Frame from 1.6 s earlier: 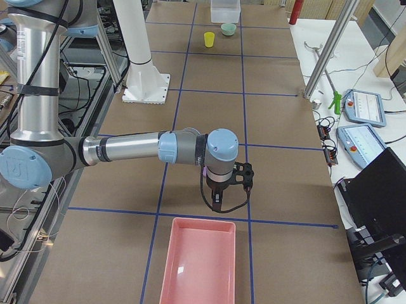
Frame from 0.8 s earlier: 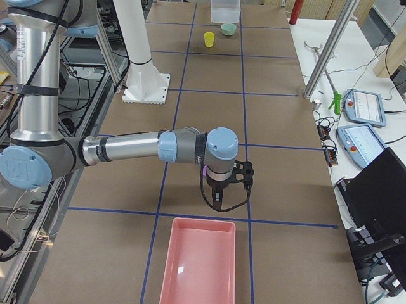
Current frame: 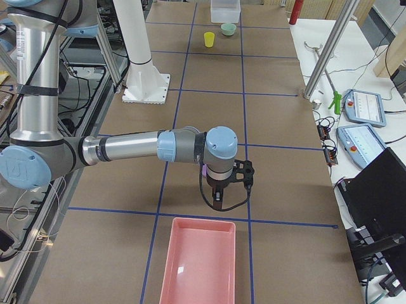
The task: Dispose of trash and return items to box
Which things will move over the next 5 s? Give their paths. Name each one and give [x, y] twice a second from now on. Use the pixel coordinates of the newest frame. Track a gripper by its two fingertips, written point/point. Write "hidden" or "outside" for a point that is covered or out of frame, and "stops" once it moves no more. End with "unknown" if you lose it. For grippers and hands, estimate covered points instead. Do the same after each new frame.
robot's left gripper: outside outside outside [229, 8]/[231, 11] [216, 22]/[219, 25] [207, 30]/[210, 34] [206, 32]/[208, 36] [207, 36]/[209, 40] [207, 39]/[208, 40] [207, 29]/[207, 29] [214, 11]/[214, 11]
robot's right gripper: [218, 183]/[217, 206] [221, 177]/[221, 200] [221, 177]/[222, 200] [221, 178]/[221, 201] [222, 171]/[221, 194] [221, 163]/[222, 184] [219, 155]/[221, 175] [218, 152]/[220, 172] [217, 151]/[220, 170] [216, 146]/[220, 165] [220, 140]/[223, 157]

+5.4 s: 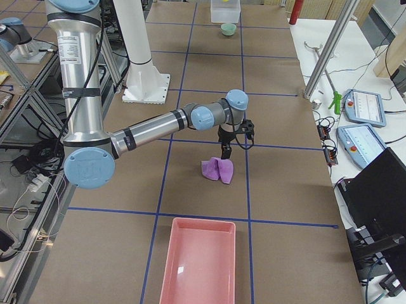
purple cloth: [218, 170] [218, 170] [218, 170] [218, 170] [221, 161] [225, 151] [228, 146] [230, 150] [231, 154] [228, 169] [220, 192]
robot's left gripper: outside outside outside outside outside outside [221, 4]/[221, 4] [220, 8]/[220, 9] [225, 6]/[225, 9] outside/[231, 3] outside
robot's right gripper: [221, 144]/[223, 159] [219, 152]/[221, 167] [216, 155]/[219, 169] [218, 159]/[218, 161] [224, 149]/[224, 150] [225, 138]/[225, 139] [226, 134]/[226, 135] [228, 134]/[228, 134] [231, 138]/[231, 139] [226, 154]/[226, 155] [219, 181]/[219, 182]

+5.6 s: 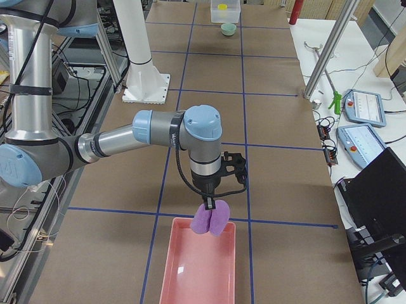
purple cloth: [211, 218] [204, 237] [198, 256] [193, 269] [192, 270] [191, 270] [194, 273] stops
pale green bowl: [228, 29] [228, 29] [228, 29] [228, 29] [228, 29] [228, 29] [229, 29] [229, 28] [230, 25] [232, 17] [233, 10]
robot's left gripper: [242, 2]/[244, 7] [241, 12]/[243, 16] [237, 21]/[238, 26] [233, 24]/[234, 29] [232, 25]/[233, 30] [229, 25]/[229, 30] [228, 31]/[228, 31] [228, 31]/[228, 31] [227, 29]/[227, 29] [231, 19]/[231, 19] [232, 2]/[232, 2]
robot's right gripper: [209, 207]/[209, 208] [202, 237]/[202, 238] [197, 257]/[197, 258] [191, 263]/[192, 264] [192, 263]/[192, 264] [191, 263]/[191, 264] [190, 264]/[190, 265] [193, 252]/[194, 272] [203, 229]/[208, 255] [215, 199]/[219, 225] [222, 165]/[224, 187]

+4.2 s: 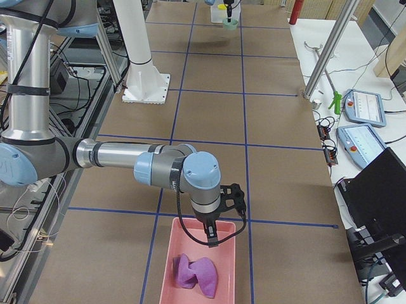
pale green bowl: [230, 24] [233, 11] hidden hidden hidden hidden hidden hidden [227, 0] hidden hidden
robot's left gripper: [229, 25]/[229, 26] [232, 12]/[232, 13] outside outside outside outside outside outside outside outside [226, 1]/[227, 2]
robot's right gripper: [208, 217]/[213, 243] [220, 184]/[223, 208] [223, 154]/[225, 175] [223, 139]/[225, 158] [223, 137]/[224, 156] stops

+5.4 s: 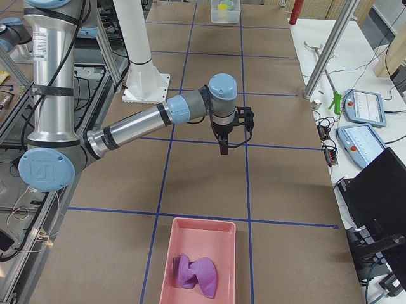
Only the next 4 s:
robot's left gripper: outside/[230, 1] outside outside outside outside stops
robot's right gripper: [222, 135]/[224, 154] [222, 135]/[224, 154] [221, 138]/[223, 157] [221, 144]/[221, 163] [222, 169]/[221, 190] [219, 191]/[216, 214] [216, 195]/[212, 219] stops

